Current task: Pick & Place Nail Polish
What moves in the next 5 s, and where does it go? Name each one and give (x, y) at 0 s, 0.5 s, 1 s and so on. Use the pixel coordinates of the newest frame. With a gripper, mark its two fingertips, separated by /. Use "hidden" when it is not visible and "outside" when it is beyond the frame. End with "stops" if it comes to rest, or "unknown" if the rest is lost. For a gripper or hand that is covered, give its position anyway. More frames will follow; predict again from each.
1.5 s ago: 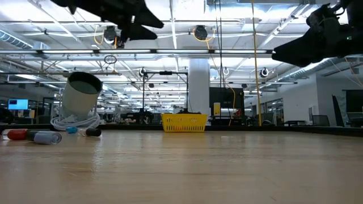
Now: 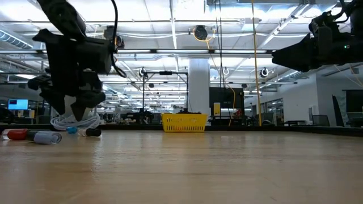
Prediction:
blue nail polish bottle: (71, 130) (69, 130) (67, 130) (72, 131) (80, 131) (84, 131) (85, 131) (85, 131) (85, 131) hidden hidden
robot's left gripper: (61, 114)/(76, 120) (62, 124)/(75, 132) (59, 128)/(73, 136) (65, 131)/(79, 137) (81, 131)/(92, 135) (95, 132)/(105, 134) (90, 134)/(98, 136) (89, 135)/(94, 136) (94, 135)/(97, 136) (149, 79)/(150, 78) outside

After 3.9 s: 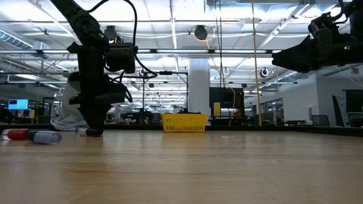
blue nail polish bottle: (85, 131) hidden hidden hidden hidden (164, 25) (176, 52) (182, 77) (182, 107) (182, 113) (183, 115)
robot's left gripper: (92, 136)/(93, 136) (142, 92)/(143, 91) outside outside outside outside (186, 50)/(186, 49) (185, 69)/(186, 68) (187, 105)/(188, 104) (187, 109)/(189, 108) (186, 109)/(190, 107)

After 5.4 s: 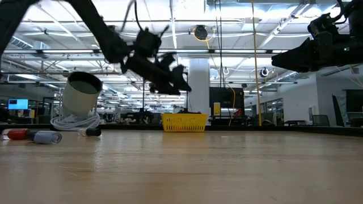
pale pink nail polish bottle: (90, 132) (90, 132) (90, 132) (90, 132) (90, 132) (90, 132) (90, 132) (98, 131) (104, 131) stops
robot's left gripper: (183, 94)/(192, 91) (135, 84)/(137, 78) (100, 111)/(105, 108) (79, 125)/(94, 121) (80, 124)/(95, 120) (83, 123)/(97, 120) (76, 135)/(90, 134) (90, 132)/(97, 135) (123, 122)/(127, 125) (108, 123)/(114, 128) (103, 119)/(108, 126)

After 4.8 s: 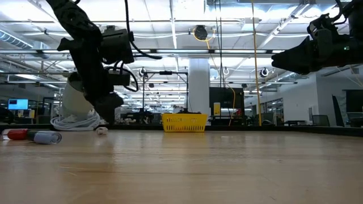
pale pink nail polish bottle: (103, 131) (101, 131) (115, 132) (135, 134) (139, 134) (139, 134) (139, 134) (136, 133) (163, 68) (183, 60) (176, 76)
robot's left gripper: (108, 117)/(113, 124) (94, 125)/(99, 131) (87, 129)/(96, 131) (124, 117)/(131, 111) (134, 122)/(142, 119) (143, 137)/(151, 139) (136, 138)/(142, 140) (142, 135)/(143, 136) (173, 69)/(174, 68) (191, 54)/(192, 53) (181, 71)/(182, 70)

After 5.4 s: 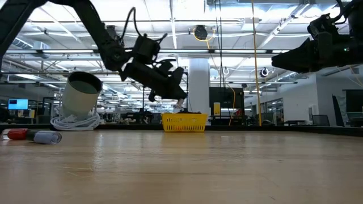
red nail polish bottle: (20, 134) (20, 134) (20, 134) (20, 134) (20, 134) (20, 134) (20, 134) (20, 134) (20, 134) (26, 132) (41, 127)
robot's left gripper: (186, 97)/(187, 96) (188, 96)/(190, 96) (180, 103)/(186, 101) (168, 89)/(177, 86) (103, 93)/(109, 89) (50, 125)/(50, 125) (48, 124)/(41, 125) (42, 134)/(33, 139) (38, 139)/(30, 144) (37, 141)/(32, 143) (56, 131)/(55, 131)

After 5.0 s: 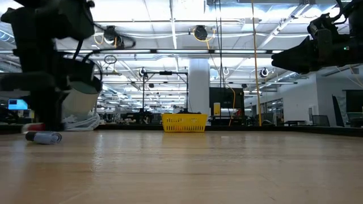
red nail polish bottle: (41, 127) (81, 95) (116, 46) hidden hidden hidden (130, 4) (147, 52) (166, 77) (180, 93) (180, 103)
robot's left gripper: (56, 131)/(55, 131) (92, 98)/(93, 98) (133, 30)/(133, 27) outside outside outside outside (158, 49)/(159, 48) (172, 73)/(173, 72) (185, 90)/(187, 90) (185, 104)/(187, 104)

